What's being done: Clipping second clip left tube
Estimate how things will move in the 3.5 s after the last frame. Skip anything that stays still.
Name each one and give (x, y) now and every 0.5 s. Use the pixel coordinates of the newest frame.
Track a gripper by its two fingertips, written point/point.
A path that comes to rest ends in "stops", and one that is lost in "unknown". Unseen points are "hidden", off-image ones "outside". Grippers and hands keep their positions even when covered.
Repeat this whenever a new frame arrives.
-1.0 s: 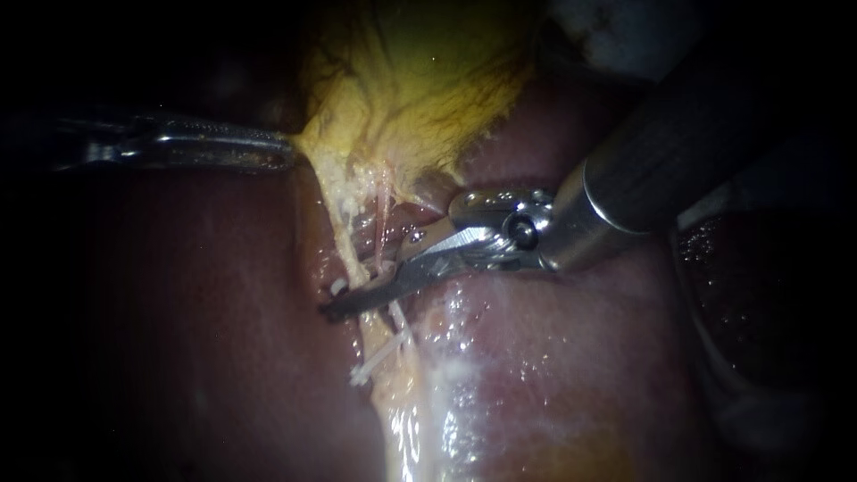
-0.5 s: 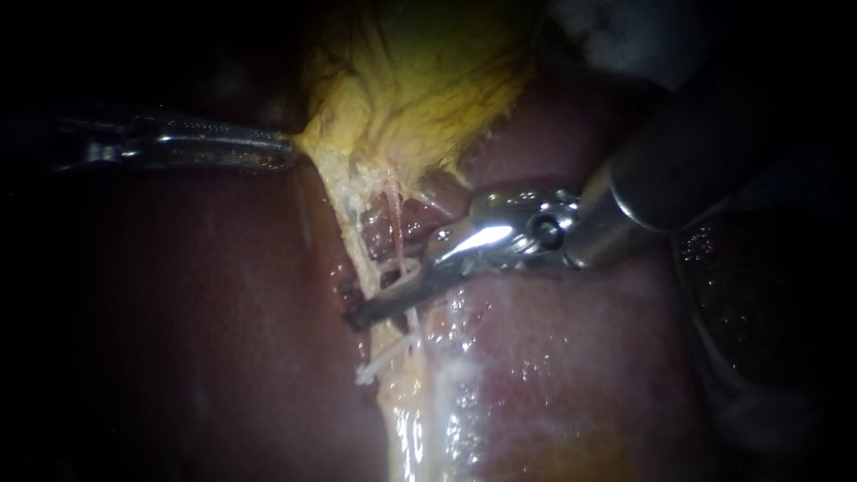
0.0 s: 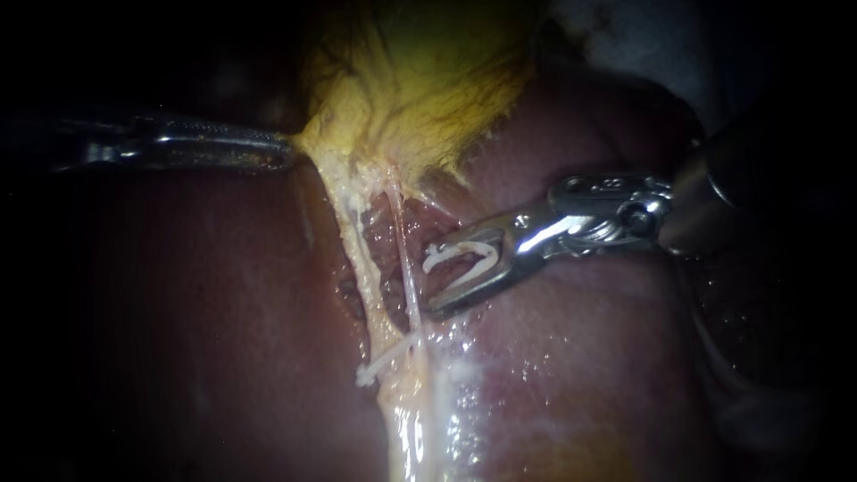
white plastic clip: (462, 270) (457, 289) (432, 299) (408, 309) (383, 319) (374, 349) (366, 352) (364, 347)
right gripper: (423, 252)/(427, 313) (415, 277)/(435, 347) (391, 288)/(410, 352) (367, 299)/(384, 357) (343, 309)/(359, 363) (331, 344)/(350, 390) (322, 359)/(332, 388) (320, 364)/(325, 383)

